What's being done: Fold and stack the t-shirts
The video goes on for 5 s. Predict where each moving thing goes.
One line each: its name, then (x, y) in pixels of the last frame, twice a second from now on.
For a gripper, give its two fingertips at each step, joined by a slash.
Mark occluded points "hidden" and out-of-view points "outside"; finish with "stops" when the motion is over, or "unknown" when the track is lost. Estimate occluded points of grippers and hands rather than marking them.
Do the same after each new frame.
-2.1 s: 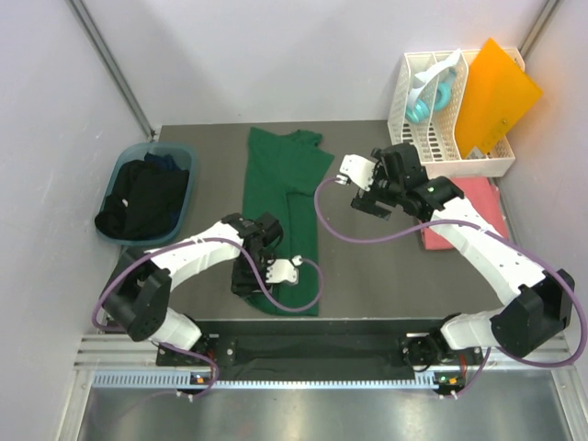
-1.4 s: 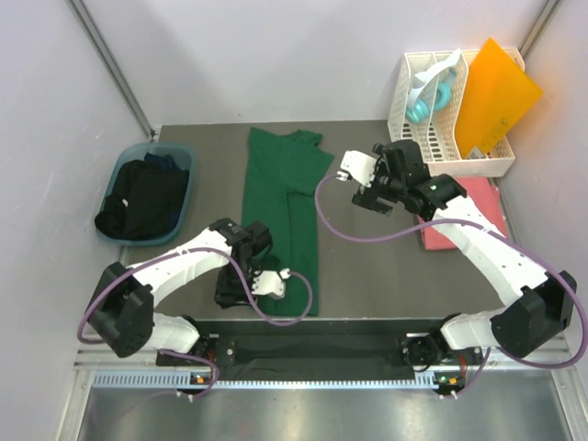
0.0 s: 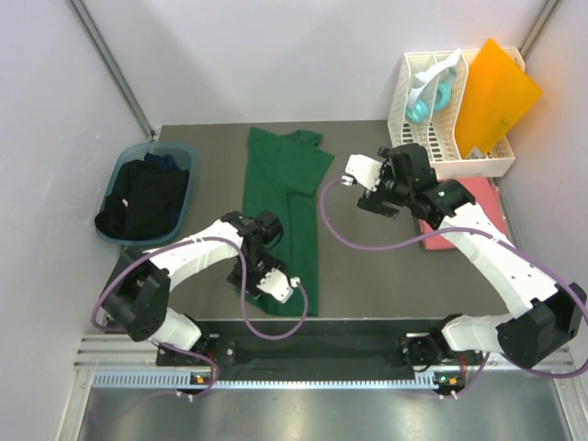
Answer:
robot's left gripper: (257, 272)/(242, 289) (254, 277)/(240, 291) (245, 284)/(245, 284) (237, 284)/(237, 284) (230, 288)/(230, 288) (233, 291)/(233, 291) (225, 299)/(214, 304) (239, 276)/(233, 282) (236, 277)/(231, 283) (242, 265)/(240, 268) (240, 273)/(238, 276)
robot's right gripper: (383, 200)/(396, 168) (382, 198)/(396, 167) (382, 196)/(395, 166) (383, 194)/(395, 165) (383, 196)/(394, 166) (375, 204)/(384, 174) (365, 211)/(374, 181) stops

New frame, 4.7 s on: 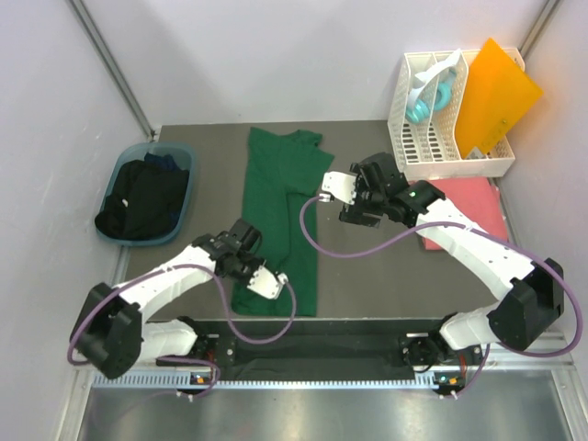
robot's left gripper: (242, 266)/(240, 269) (242, 272)/(241, 274) (248, 267)/(248, 267) (237, 288)/(237, 288) (246, 291)/(246, 291) (256, 294)/(255, 295) (265, 279)/(255, 295) (227, 206)/(238, 233) (181, 194)/(212, 213) (150, 186)/(185, 194) (130, 165)/(168, 168)
robot's right gripper: (363, 213)/(371, 183) (363, 212)/(371, 182) (364, 211)/(371, 181) (364, 210)/(371, 181) (363, 210)/(370, 181) (362, 211)/(369, 181) (355, 222)/(360, 190) (323, 256)/(311, 223) (302, 254)/(291, 220) (299, 277)/(283, 247) (266, 291)/(245, 268)

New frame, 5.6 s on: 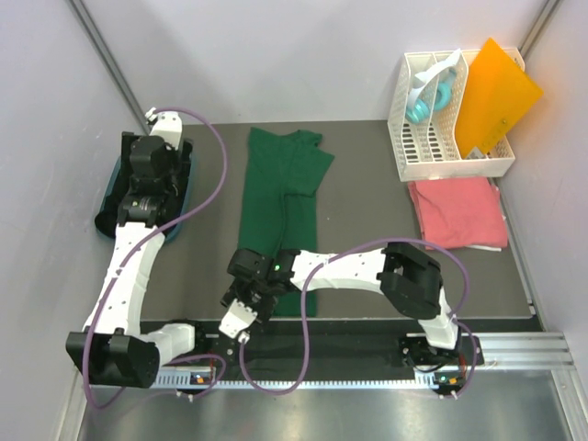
robot's left gripper: (130, 158)/(169, 160) (130, 157)/(170, 158) (130, 154)/(170, 155) (135, 153)/(174, 155) (138, 146)/(178, 148) (143, 136)/(182, 138) (142, 125)/(182, 127) (139, 120)/(180, 123) (138, 119)/(179, 122) (137, 116)/(177, 120) (137, 113)/(178, 118)
robot's right gripper: (257, 309)/(237, 296) (248, 301)/(240, 295) (247, 294)/(245, 292) (250, 292)/(249, 292) (260, 292)/(260, 292) (281, 301)/(281, 301) (296, 319)/(279, 301) (274, 314)/(268, 290) (278, 317)/(275, 292) (275, 317)/(273, 292) (274, 316)/(273, 305)

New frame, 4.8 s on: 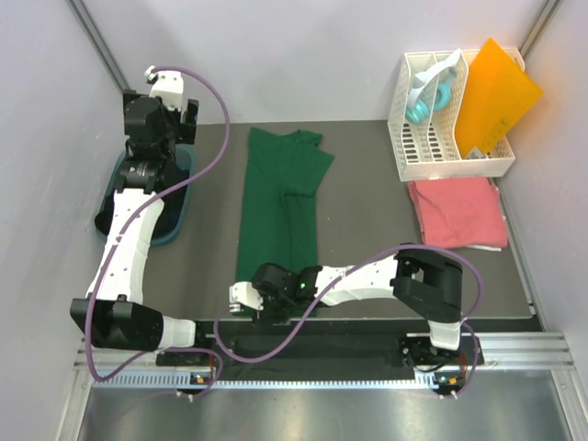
green t-shirt: (280, 220) (280, 221) (280, 222) (281, 218) (282, 213) (282, 206) (283, 198) (283, 192) stops
robot's left gripper: (138, 115)/(178, 120) (136, 113)/(177, 118) (134, 110)/(175, 116) (136, 110)/(176, 115) (139, 110)/(179, 115) (143, 113)/(183, 118) (154, 125)/(192, 131) (155, 129)/(193, 135) (156, 131)/(193, 136) (157, 133)/(194, 139) (159, 141)/(196, 148)
robot's right gripper: (274, 317)/(273, 295) (273, 315)/(273, 309) (273, 316)/(272, 312) (281, 305)/(281, 305) (286, 285)/(286, 285) (281, 253)/(281, 253) (278, 220)/(278, 220) (276, 202)/(276, 202) (274, 188)/(274, 188) (282, 184)/(281, 156) (307, 196)/(310, 170)

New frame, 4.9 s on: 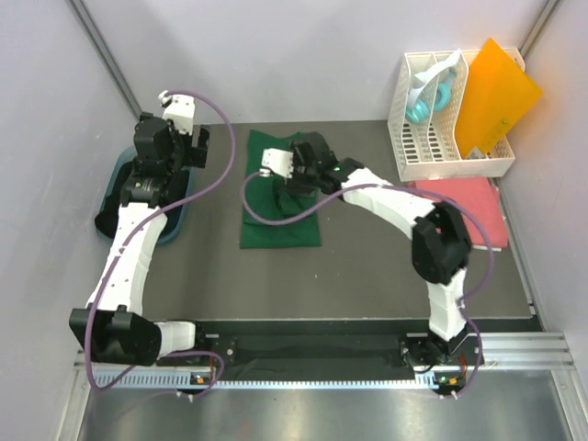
robot's left gripper: (158, 137)/(196, 144) (157, 144)/(194, 151) (157, 148)/(194, 155) (157, 149)/(194, 156) (158, 149)/(195, 156) (159, 152)/(196, 160) (210, 182)/(232, 206) (265, 218)/(275, 241) (273, 198)/(285, 216) (270, 202)/(282, 219) (273, 218)/(274, 220)
robot's right gripper: (299, 182)/(305, 156) (314, 233)/(314, 212) (294, 215)/(295, 199) (293, 207)/(293, 206) (301, 191)/(301, 191) (312, 179)/(319, 158) (347, 172)/(360, 153) (393, 151)/(410, 134) stops

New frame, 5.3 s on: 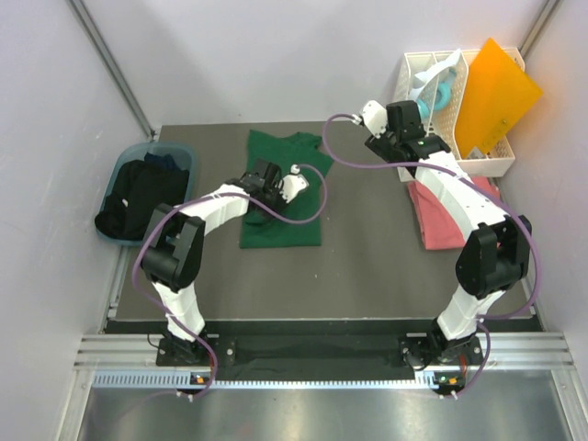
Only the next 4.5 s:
green t-shirt: (283, 189) (283, 189) (283, 189) (283, 189) (283, 189) (283, 189) (283, 190) (284, 224) (280, 255) (282, 254)
robot's left gripper: (273, 215)/(273, 215) (256, 191)/(256, 191) (224, 175)/(244, 192) (174, 155)/(202, 167) (136, 138)/(172, 147) (136, 139)/(171, 149) (130, 131)/(166, 142) (129, 126)/(165, 138) (124, 120)/(163, 131) (128, 125)/(166, 136)
robot's right gripper: (394, 152)/(409, 135) (393, 152)/(408, 135) (390, 156)/(404, 139) (349, 212)/(353, 189) (310, 255)/(307, 233) (287, 251)/(286, 232) (279, 237)/(279, 237) (283, 264)/(283, 263) (282, 274)/(282, 274) (280, 239)/(280, 238)

